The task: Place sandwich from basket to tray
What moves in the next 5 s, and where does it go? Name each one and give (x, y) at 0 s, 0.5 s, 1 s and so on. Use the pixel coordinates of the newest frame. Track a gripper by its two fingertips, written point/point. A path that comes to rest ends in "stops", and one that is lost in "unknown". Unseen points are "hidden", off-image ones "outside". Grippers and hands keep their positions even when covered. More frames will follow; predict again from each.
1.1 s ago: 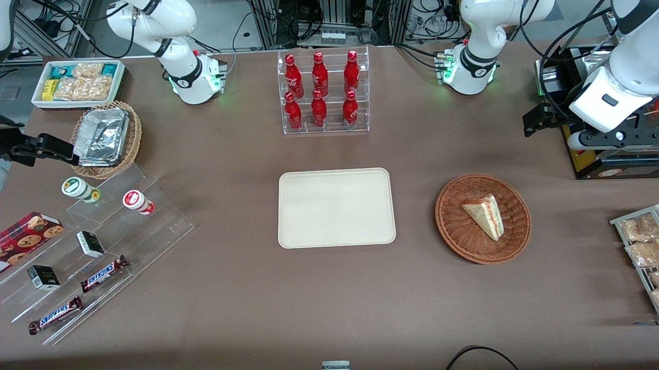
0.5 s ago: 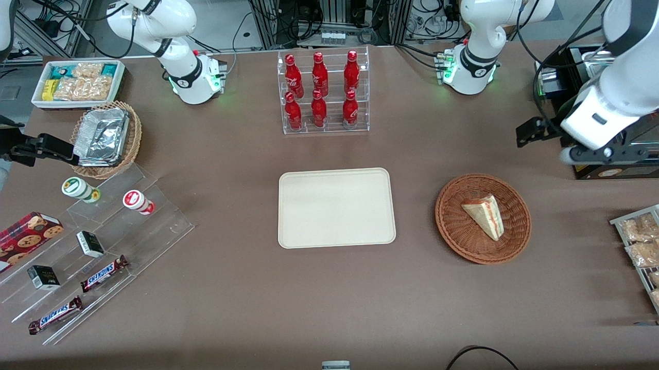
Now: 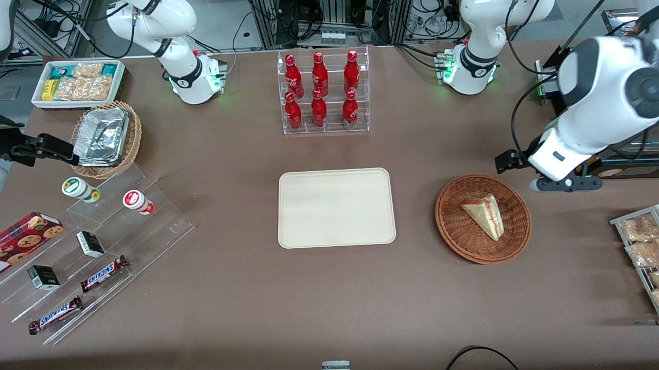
triangular sandwich: (485, 216) (485, 216) (485, 216) (485, 216) (485, 216) (485, 216) (485, 216) (486, 214) (479, 211) (421, 210) (367, 209)
gripper: (500, 171)/(535, 170) (486, 182)/(518, 181) (485, 188)/(515, 182) (485, 200)/(505, 182) (482, 205)/(500, 186) (481, 214)/(498, 195) (478, 216)/(493, 199) (483, 209)/(489, 203) (476, 203)/(481, 200) (418, 200)/(424, 198) (364, 194)/(369, 193)

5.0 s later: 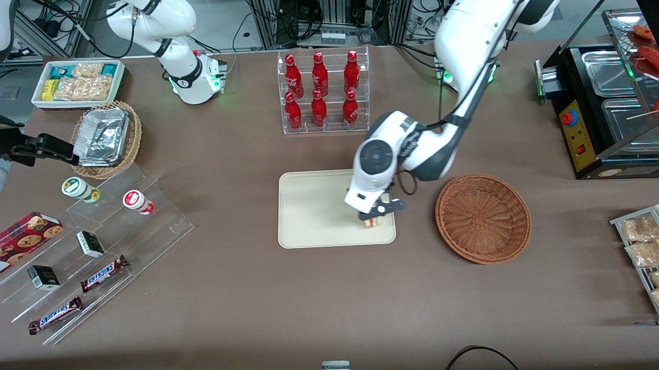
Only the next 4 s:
triangular sandwich: (369, 209) (349, 207) (338, 209) (342, 212) stops
gripper: (368, 195)/(373, 193) (341, 193)/(346, 191) (334, 196)/(339, 194) (335, 203)/(346, 199) (326, 205)/(352, 195) (347, 191)/(379, 182) (413, 204)/(447, 195) (483, 185)/(520, 181) (523, 157)/(562, 158)

